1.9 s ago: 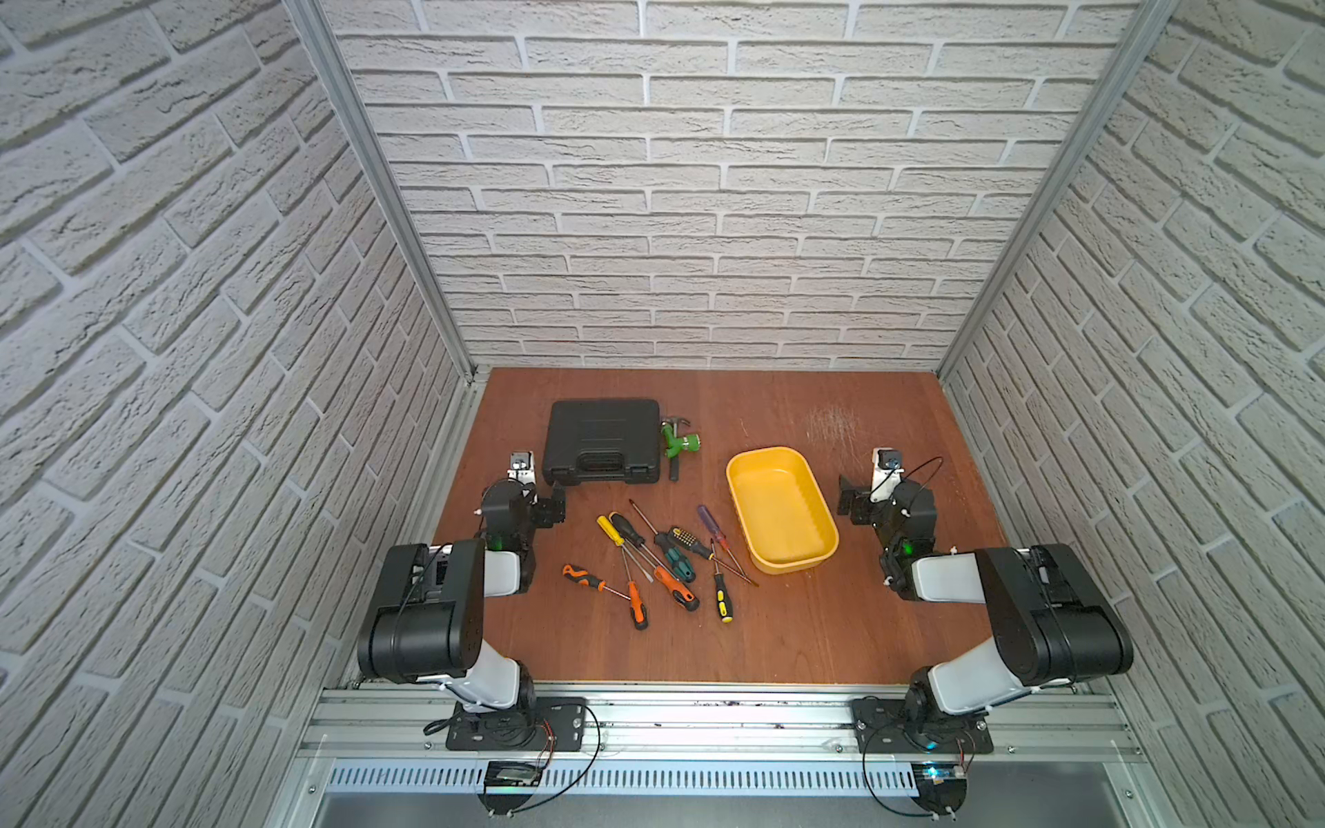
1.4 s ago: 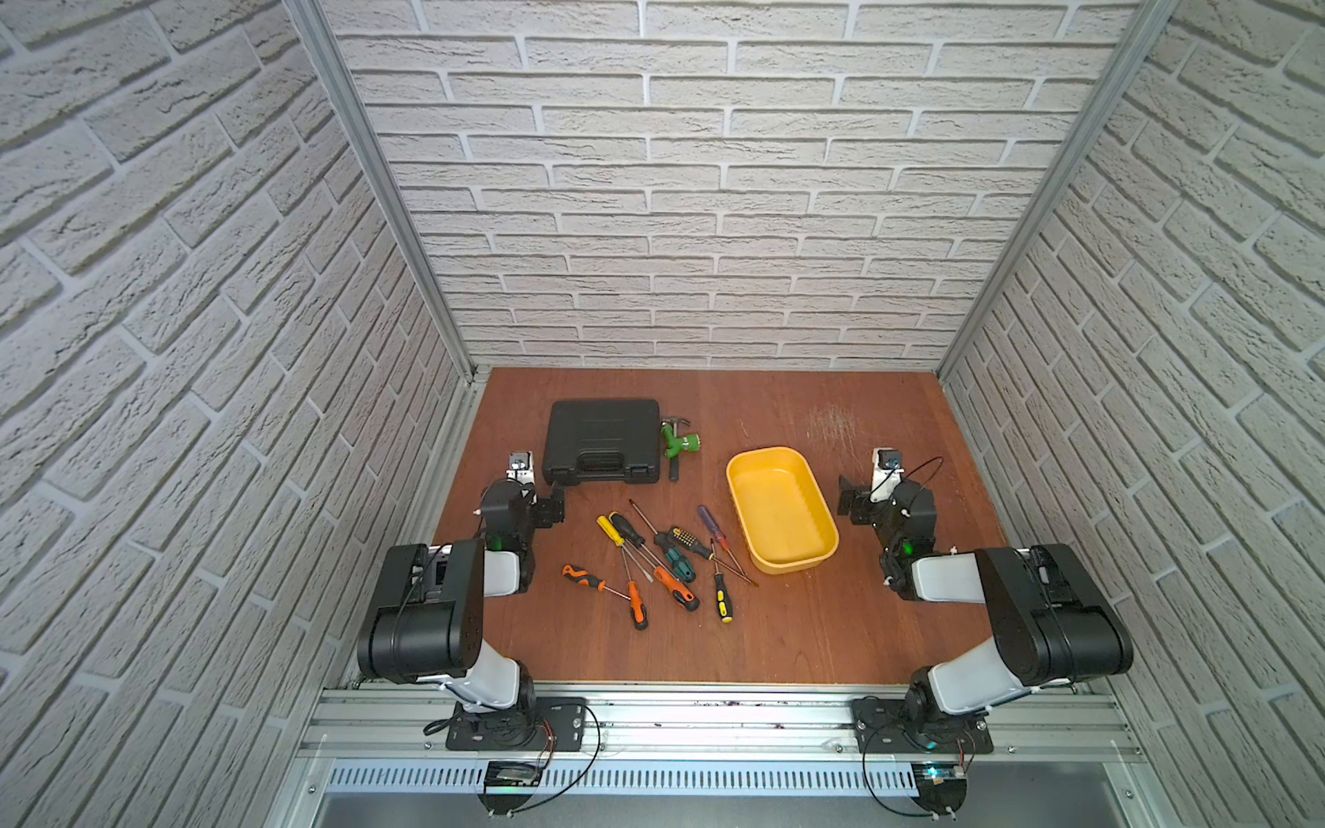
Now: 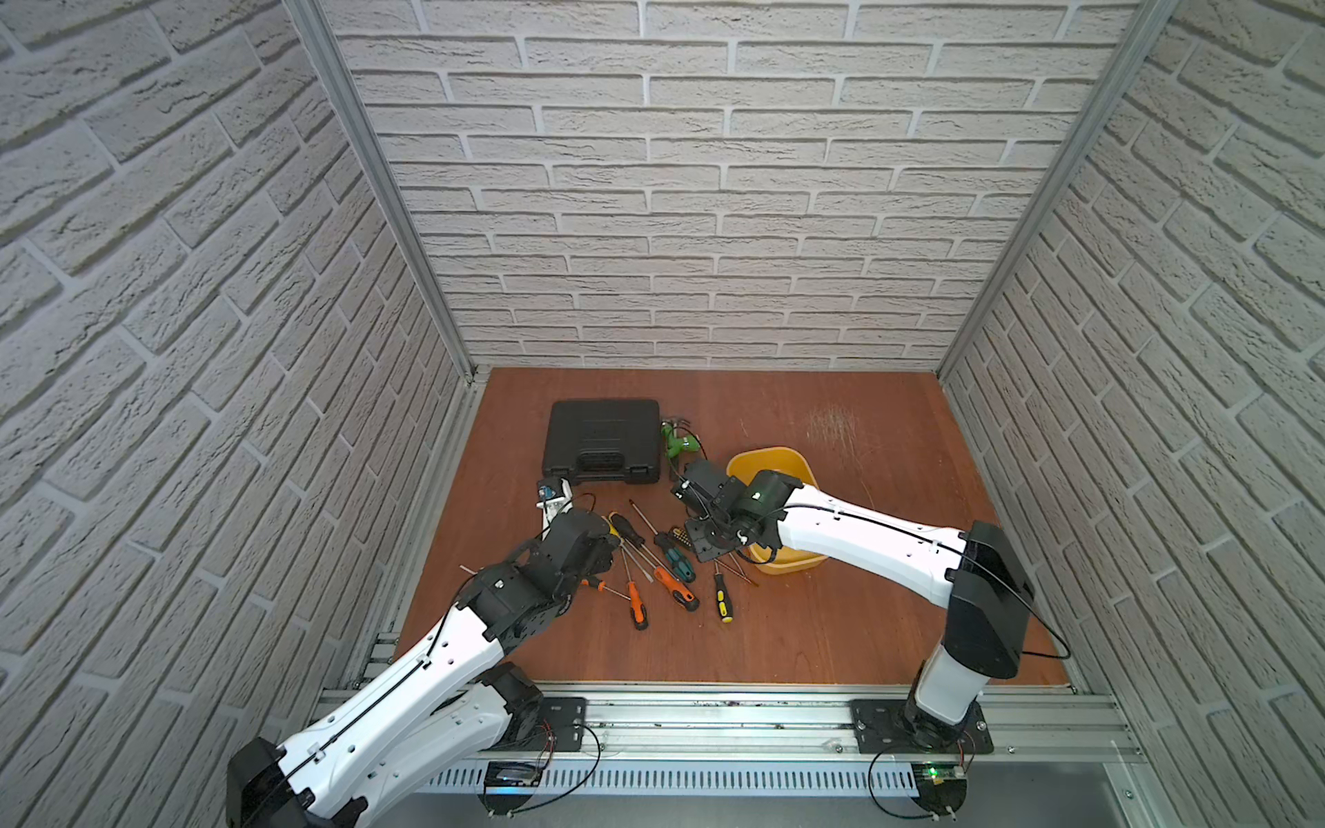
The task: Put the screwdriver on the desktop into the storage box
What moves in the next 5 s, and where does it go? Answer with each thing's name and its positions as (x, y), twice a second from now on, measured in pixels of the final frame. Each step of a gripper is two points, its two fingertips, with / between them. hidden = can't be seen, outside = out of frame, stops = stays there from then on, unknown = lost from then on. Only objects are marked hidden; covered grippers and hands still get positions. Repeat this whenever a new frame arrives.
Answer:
purple-handled screwdriver: (716, 532) (716, 532) (716, 532) (716, 532) (716, 532) (715, 535) (713, 536) (711, 522) (735, 493) (761, 491) (772, 507)
robot's left gripper: (570, 537)/(603, 528) (573, 553)/(605, 542) (581, 555)/(612, 542) (583, 553)/(615, 542) (587, 553)/(619, 540) (592, 554)/(624, 542) (596, 557)/(626, 545) (597, 558)/(627, 546) stops
robot's right gripper: (699, 539)/(717, 531) (711, 537)/(725, 532) (706, 533)/(723, 527) (707, 533)/(723, 527) (708, 533)/(723, 528) (711, 533)/(721, 530) (711, 534)/(720, 530) (702, 516)/(712, 512) (713, 493)/(722, 491) (771, 485)/(781, 484) (764, 503)/(774, 501)

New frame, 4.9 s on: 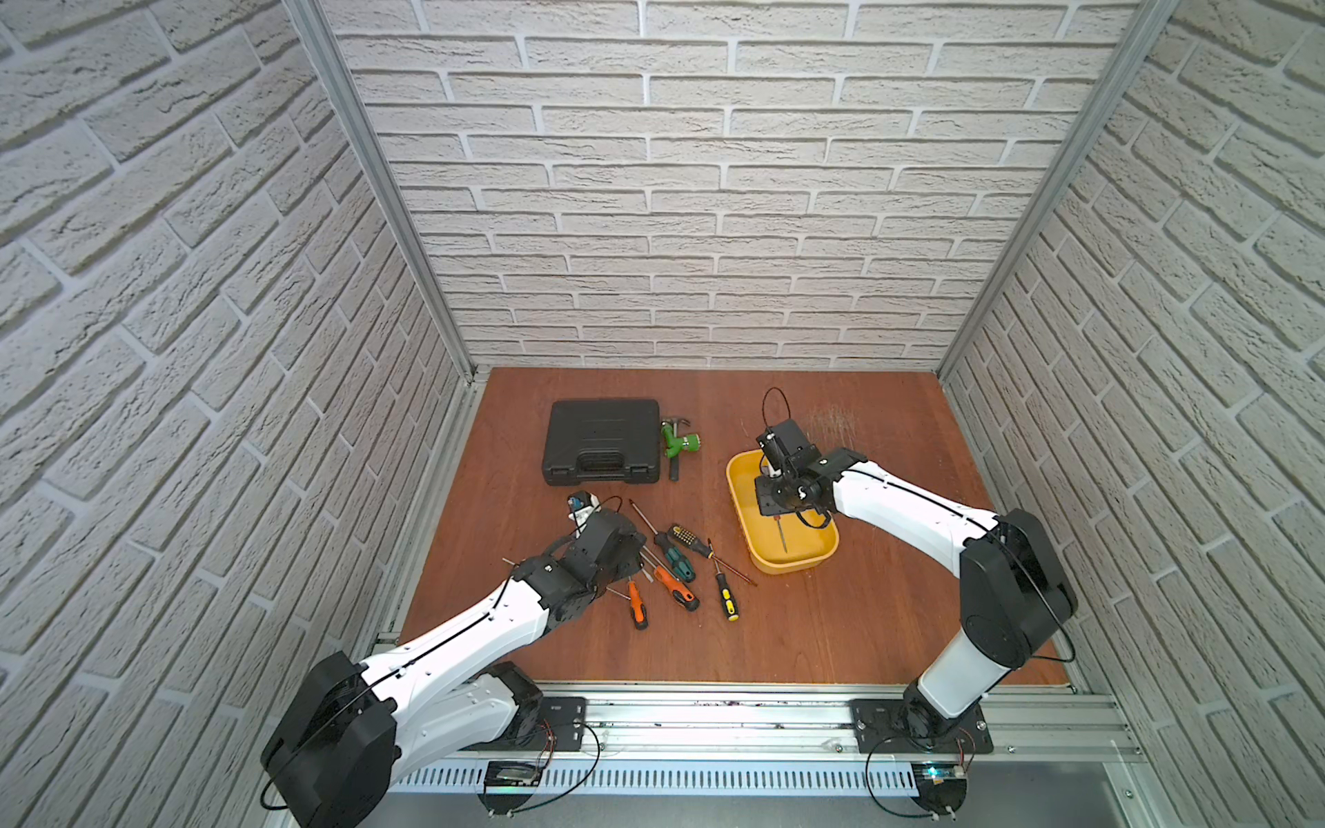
long black screwdriver with yellow marks: (706, 551) (706, 551) (706, 551) (706, 551) (706, 551) (704, 552) (702, 554) (700, 555) (703, 541) (714, 506) (754, 496)
robot's right gripper: (766, 499)/(776, 497) (753, 506)/(768, 503) (753, 505)/(770, 501) (693, 537)/(704, 531) (691, 550)/(704, 543) (693, 551)/(706, 544) (693, 551)/(704, 546) (694, 551)/(703, 546) (697, 541)/(706, 536) (701, 506)/(712, 502) (746, 493)/(756, 493)

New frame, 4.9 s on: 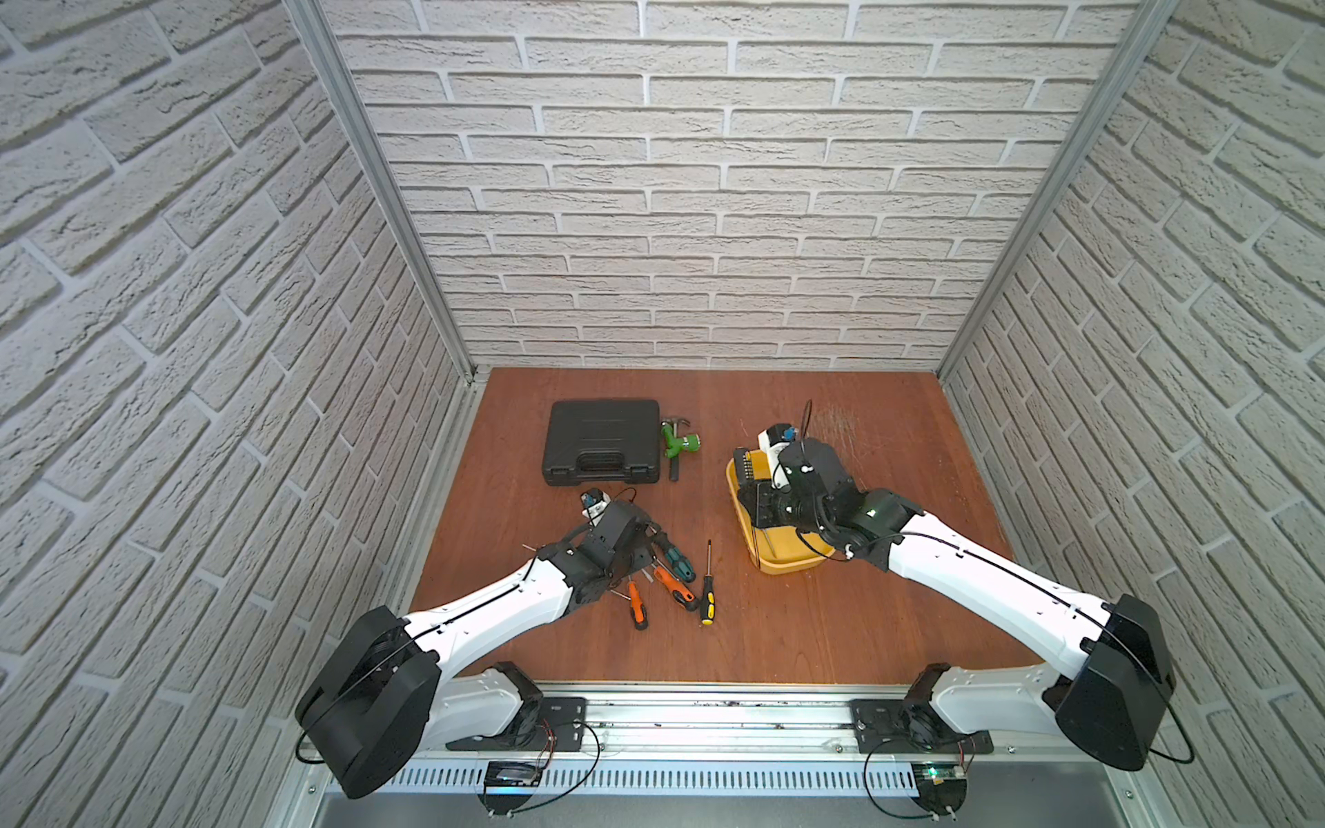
long black screwdriver with yellow marks: (749, 497) (783, 492) (801, 496) (789, 500) (779, 500) (764, 512) (762, 513) hidden hidden hidden hidden
robot's left gripper: (621, 555)/(649, 541) (634, 535)/(661, 523) (636, 538)/(663, 527) (638, 541)/(663, 531) (637, 544)/(662, 533) (636, 542)/(662, 532) (601, 559)/(625, 546) (570, 585)/(594, 567) stops
robot's right gripper: (739, 494)/(749, 493) (778, 484)/(788, 485) (793, 492)/(803, 493) (781, 494)/(791, 493) (771, 494)/(781, 492) (756, 494)/(781, 488) (725, 518)/(734, 515) (719, 532)/(726, 529) stops

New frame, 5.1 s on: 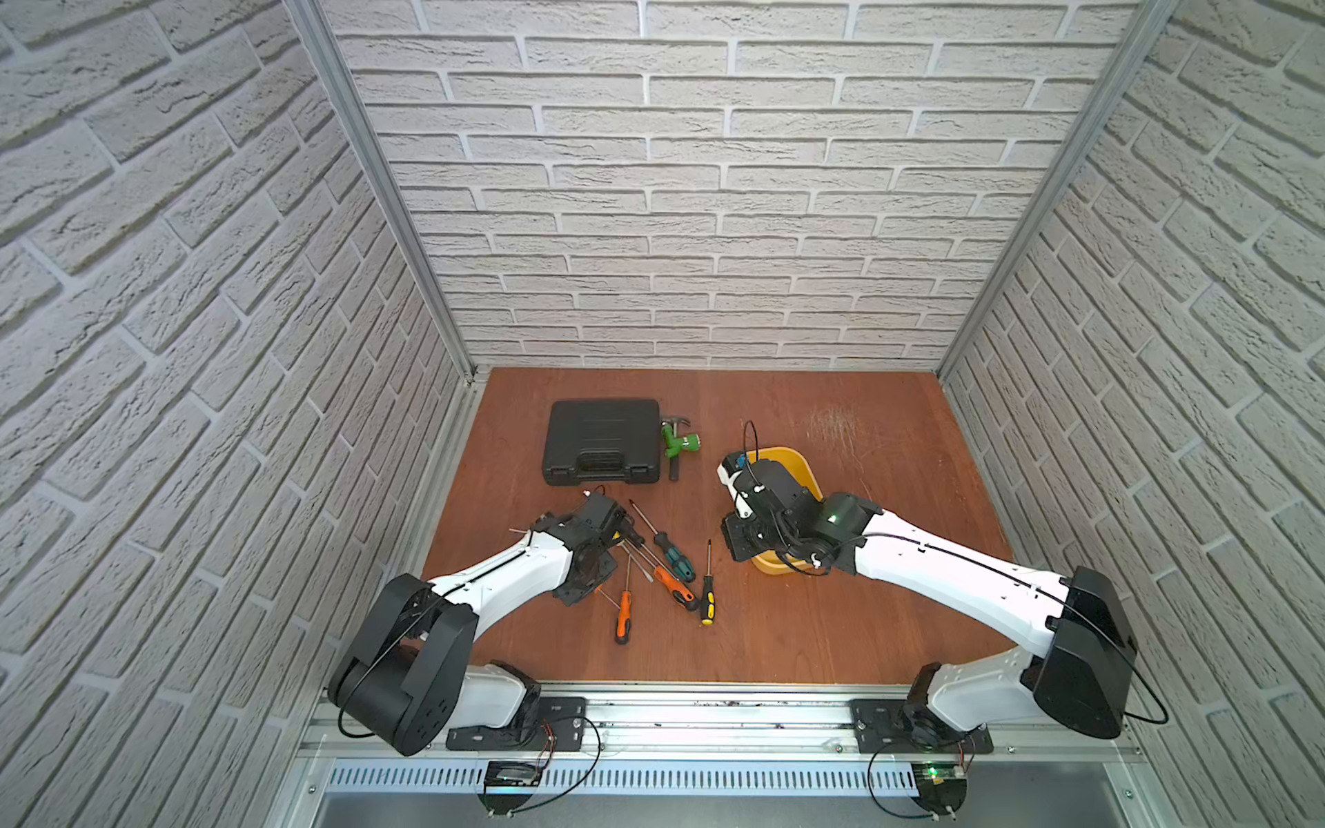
small orange and black screwdriver: (590, 582) (584, 584) (602, 561) (609, 536) (637, 512) (696, 484) (745, 468) (769, 480) (794, 497) stops
orange-handled screwdriver: (623, 607) (604, 615) (602, 598) (589, 594) stops
robot's left gripper: (579, 586)/(593, 575) (577, 584)/(588, 576) (592, 543)/(604, 538) (597, 507)/(609, 503) (629, 492)/(640, 487) (700, 465)/(709, 460) (759, 461)/(768, 457) (771, 472)/(781, 468) (751, 481)/(793, 464) (671, 451)/(724, 447) (562, 520)/(613, 506)
robot's right gripper: (722, 530)/(728, 527) (723, 528)/(729, 526) (724, 526)/(730, 524) (735, 519)/(741, 517) (769, 503)/(775, 503) (857, 497)/(863, 498) (863, 508)/(870, 510) (862, 510)/(869, 512) (849, 509)/(856, 511) (805, 508)/(812, 509) (727, 537)/(733, 536)

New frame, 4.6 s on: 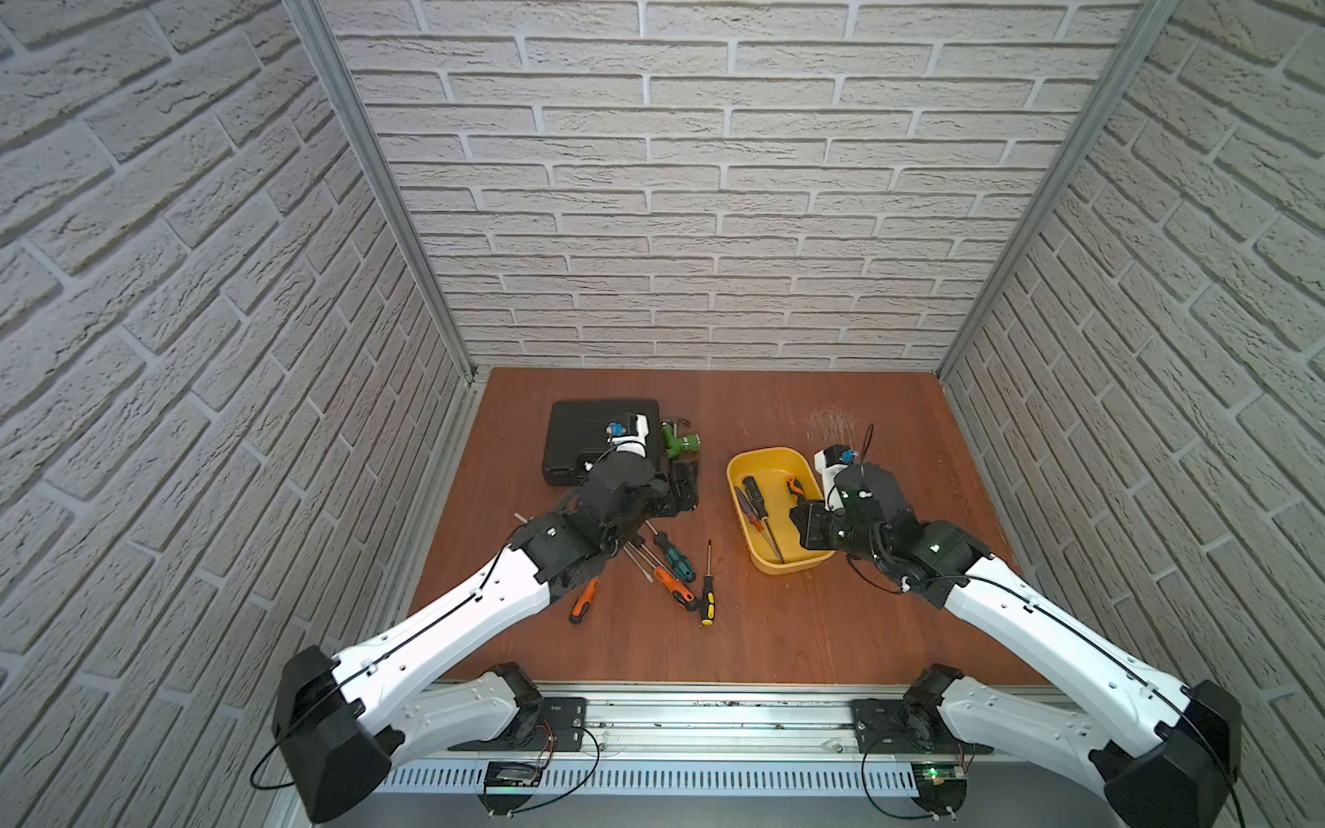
robot's left gripper: (643, 468)/(697, 464) (556, 536)/(606, 520) (565, 581)/(608, 559) (570, 579)/(611, 556) (573, 578)/(614, 555) stops
robot's right gripper: (790, 513)/(796, 513) (717, 552)/(725, 550) (701, 604)/(719, 598) (695, 608)/(712, 602) (702, 611)/(719, 605) (703, 609)/(717, 605) (701, 607)/(716, 603) (698, 607)/(715, 602) (707, 603)/(721, 598) (726, 554)/(740, 549) (788, 531)/(803, 530)

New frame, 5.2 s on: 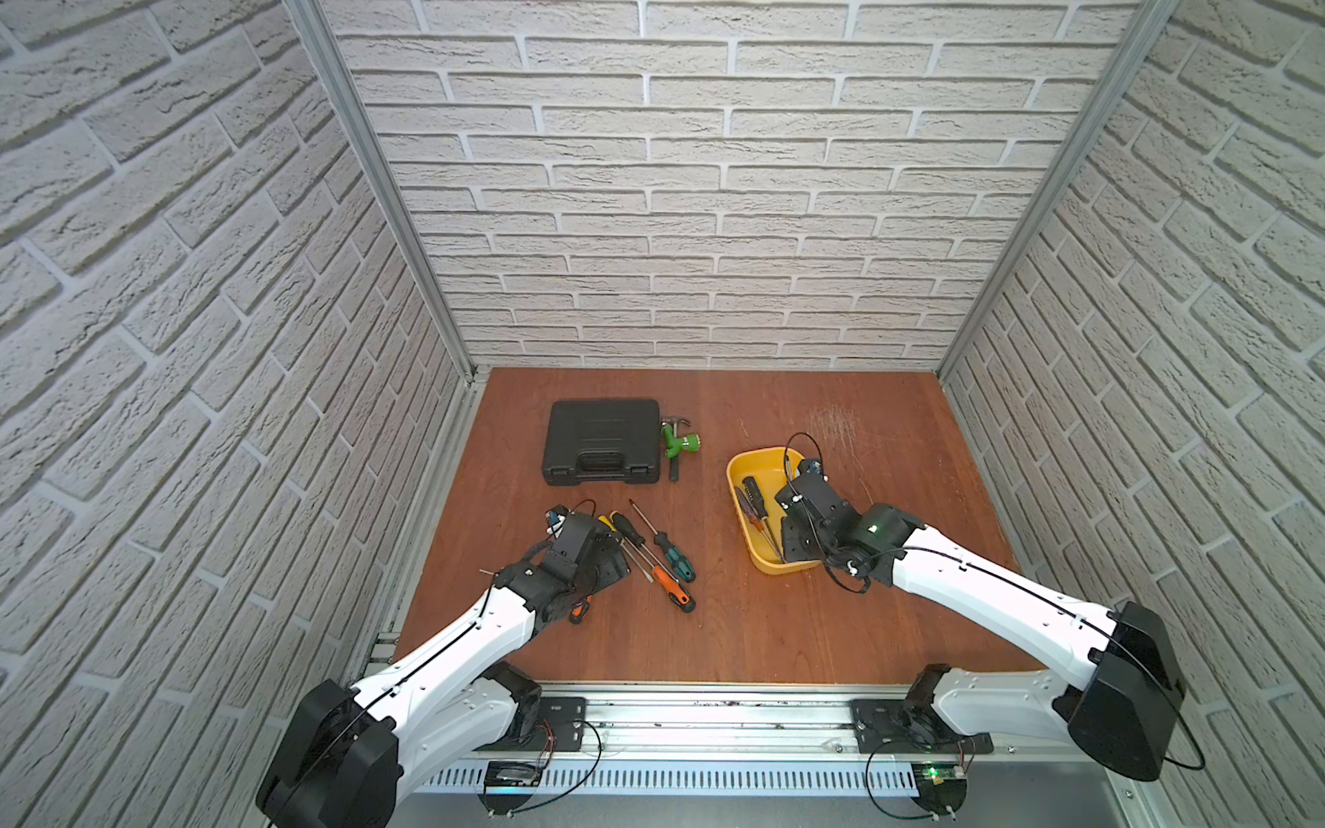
robot's left gripper: (583, 578)/(622, 555) (583, 578)/(622, 555) (582, 582)/(621, 559) (582, 582)/(621, 559) (577, 589)/(616, 566) (577, 595)/(609, 577) (579, 595)/(608, 580) (586, 597)/(614, 585) (587, 593)/(618, 578) (575, 593)/(608, 573) (570, 599)/(607, 576)
robot's right gripper: (791, 530)/(806, 529) (787, 539)/(802, 537) (782, 537)/(797, 535) (779, 534)/(801, 531) (771, 527)/(787, 525) (719, 556)/(732, 552) (715, 559)/(727, 555) (707, 563)/(722, 558) (675, 569)/(695, 561) (674, 574)/(691, 567) (674, 578)/(691, 571)

